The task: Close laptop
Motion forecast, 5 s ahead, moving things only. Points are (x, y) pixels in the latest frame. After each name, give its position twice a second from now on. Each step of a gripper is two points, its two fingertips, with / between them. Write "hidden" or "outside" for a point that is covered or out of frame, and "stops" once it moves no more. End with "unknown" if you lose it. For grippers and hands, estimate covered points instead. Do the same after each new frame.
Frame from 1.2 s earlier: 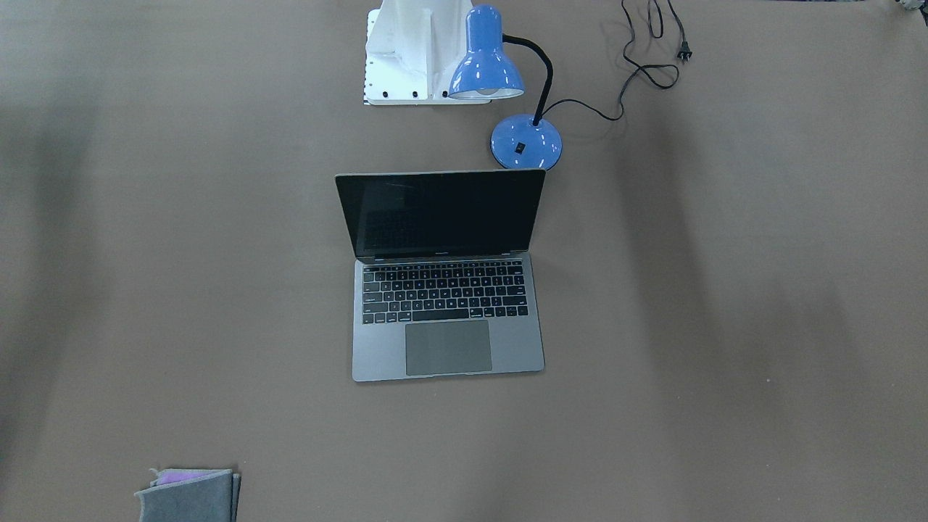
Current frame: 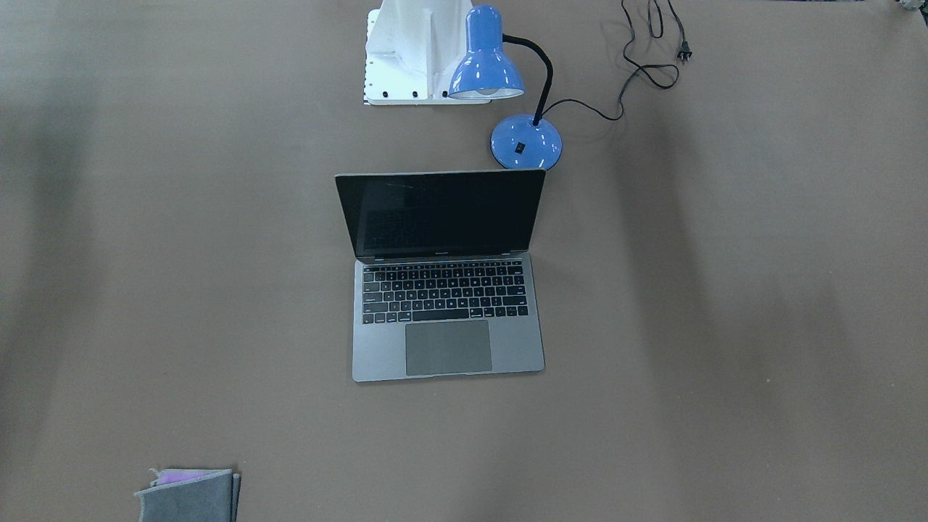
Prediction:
silver laptop: (444, 274) (444, 274) (444, 274) (444, 274) (444, 274) (444, 274) (444, 274) (444, 274) (444, 275) (444, 282) (445, 300)
robot's left gripper: outside outside outside outside outside/(915, 151) (801, 170)/(798, 169) (637, 160)/(637, 160) (550, 144)/(550, 144) (522, 157)/(522, 157) (516, 170)/(516, 170) (518, 205)/(518, 205)
robot's right gripper: outside outside outside outside (4, 179)/outside (169, 159)/(135, 167) (306, 137)/(306, 137) (337, 144)/(337, 144) (346, 164)/(346, 164) (352, 187)/(352, 187) (356, 222)/(356, 222)

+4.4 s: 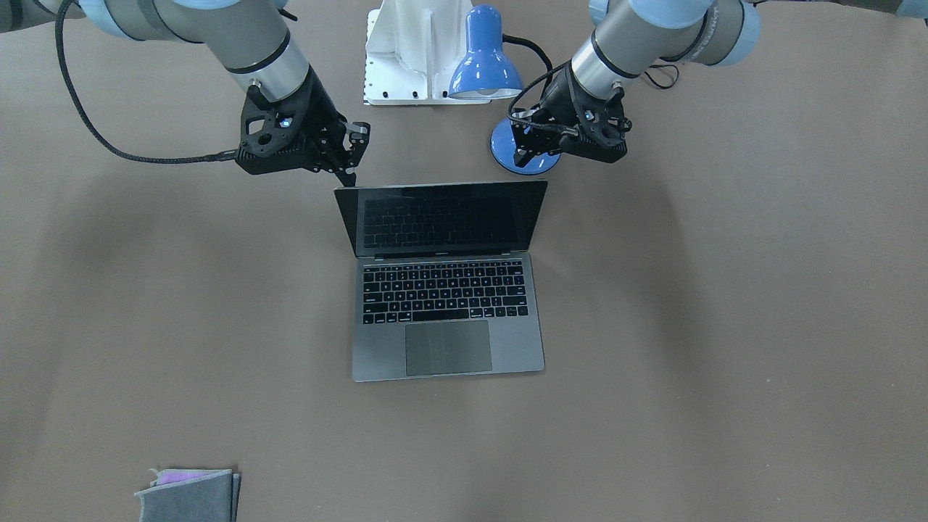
silver laptop: (444, 280) (445, 298) (447, 315) stops
robot's left gripper: (516, 169)/(516, 169) (517, 199)/(517, 199) (521, 268)/(521, 268) (528, 349)/(528, 349) (520, 354)/(520, 354) (582, 321)/(569, 320) (786, 246)/(731, 236) outside/(883, 192) outside outside outside
robot's right gripper: (351, 184)/(351, 184) (355, 217)/(355, 217) (366, 271)/(366, 271) (378, 332)/(378, 332) (378, 344)/(378, 344) (337, 337)/(318, 337) (153, 297)/(103, 303) outside outside outside outside

